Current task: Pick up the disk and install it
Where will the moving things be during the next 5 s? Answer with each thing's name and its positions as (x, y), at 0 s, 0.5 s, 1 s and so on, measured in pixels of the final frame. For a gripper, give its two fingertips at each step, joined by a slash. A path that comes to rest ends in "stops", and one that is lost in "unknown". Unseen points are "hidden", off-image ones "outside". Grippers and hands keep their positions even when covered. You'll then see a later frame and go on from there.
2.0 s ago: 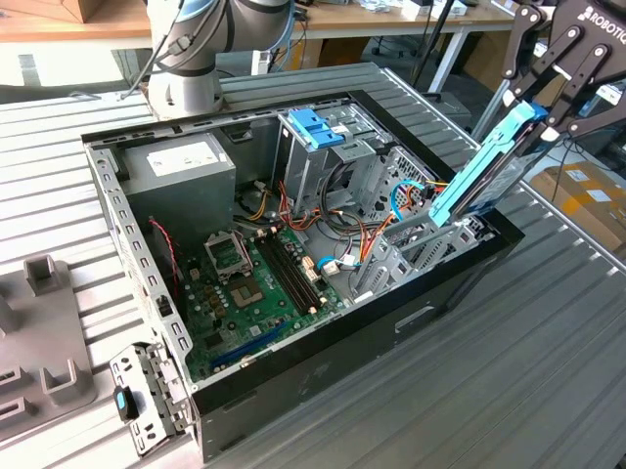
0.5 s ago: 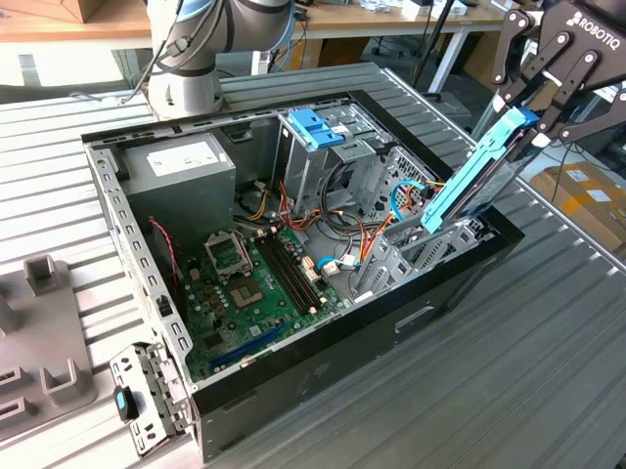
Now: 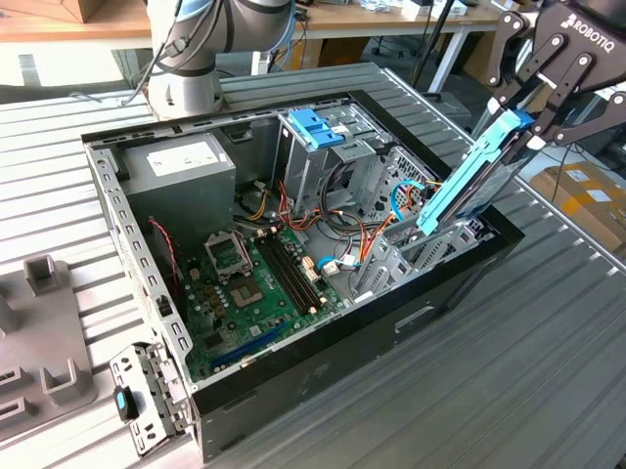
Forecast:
hard disk in blue caddy: (487, 168) (484, 169) (482, 171) (479, 173) (476, 175) (474, 176) (472, 178) (469, 179) (467, 180) (465, 181) (462, 183)
gripper: (488, 139)/(508, 158) (485, 140)/(506, 159) (483, 142)/(503, 161) (480, 143)/(501, 162) (477, 145)/(497, 164) (474, 146)/(495, 166) (472, 147)/(492, 167) (469, 149)/(490, 169) (467, 150)/(487, 170) (465, 151)/(485, 172) (462, 153)/(483, 173)

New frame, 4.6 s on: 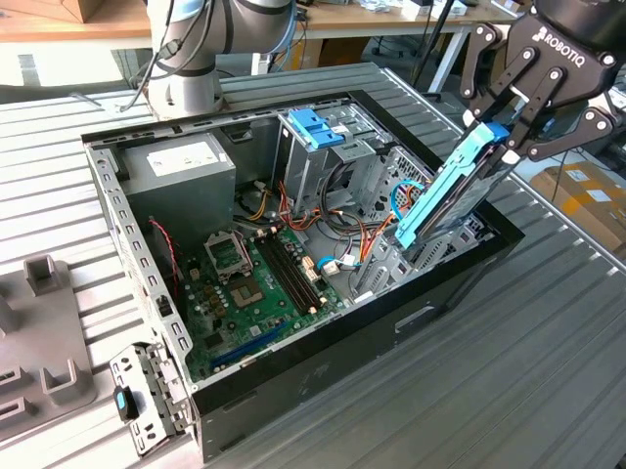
hard disk in blue caddy: (465, 182) (461, 183) (458, 185) (455, 187) (453, 189) (450, 191) (448, 193) (445, 194) (444, 194) stops
gripper: (465, 152)/(485, 172) (462, 153)/(482, 173) (459, 156)/(479, 176) (455, 158)/(475, 178) (452, 160)/(472, 180) (449, 162)/(469, 182) (447, 164)/(467, 184) (445, 166)/(465, 186) (443, 168)/(463, 188) (441, 168)/(461, 188) (440, 163)/(460, 183)

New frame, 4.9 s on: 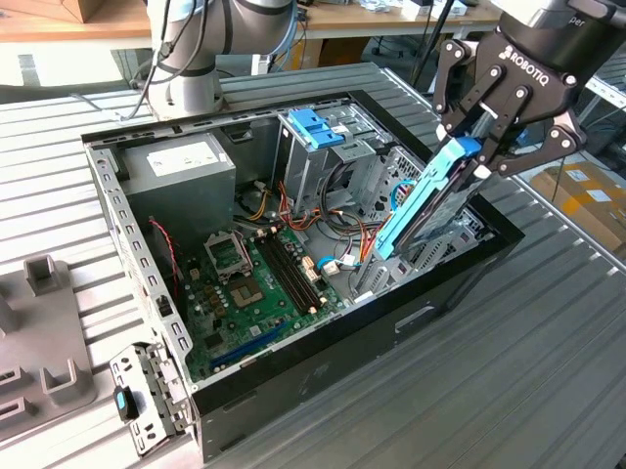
hard disk in blue caddy: (440, 194) (441, 191) (441, 187) (442, 183) (444, 183) (447, 182) stops
gripper: (440, 164)/(459, 184) (441, 158)/(461, 178) (439, 154)/(459, 174) (441, 154)/(461, 173) (444, 154)/(464, 173) (449, 153)/(469, 172) stops

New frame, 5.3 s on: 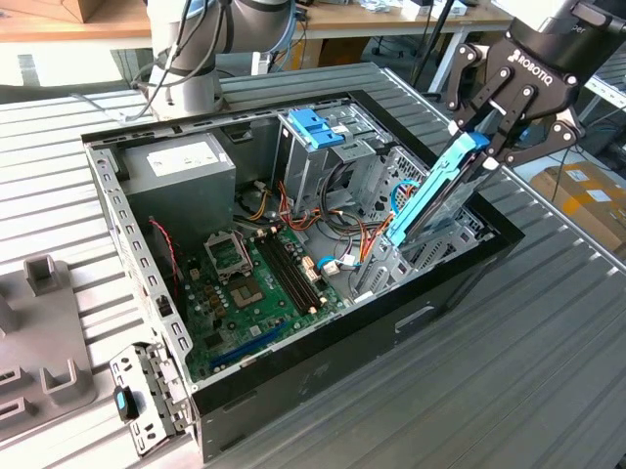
hard disk in blue caddy: (449, 187) (447, 189) (445, 192) (443, 194) (436, 204) (432, 210) (431, 213) (423, 222) (414, 234) (405, 246) (397, 255)
gripper: (450, 159)/(468, 177) (448, 161)/(466, 180) (446, 164)/(464, 182) (445, 166)/(463, 184) (443, 170)/(460, 188) (435, 184)/(452, 201) (434, 186)/(450, 204) (433, 186)/(450, 204) (431, 183)/(452, 206) (438, 172)/(460, 195) (441, 175)/(456, 191)

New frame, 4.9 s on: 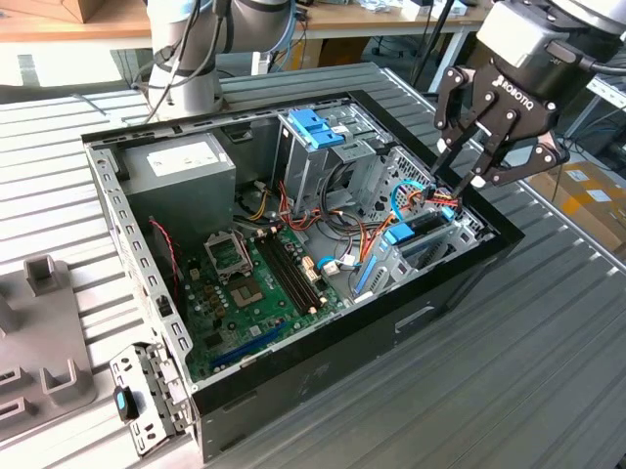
gripper: (439, 173)/(458, 193) (447, 186)/(448, 187) (445, 190)/(446, 190) (449, 188)/(449, 189) (454, 186)/(454, 187) (460, 184)/(460, 184) (464, 182)/(465, 182) (469, 180)/(470, 180) (475, 178)/(476, 178) (481, 175)/(481, 176) (486, 173)/(486, 174)

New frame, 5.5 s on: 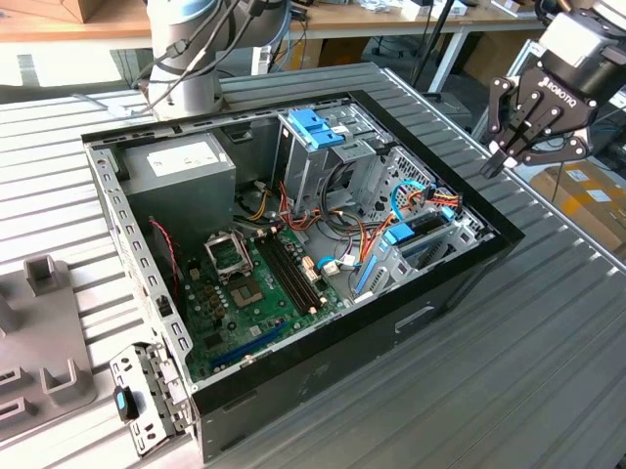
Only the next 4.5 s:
gripper: (489, 172)/(490, 172) (492, 171)/(493, 171) (497, 169)/(497, 169) (500, 168)/(501, 168) (504, 166)/(505, 167) stops

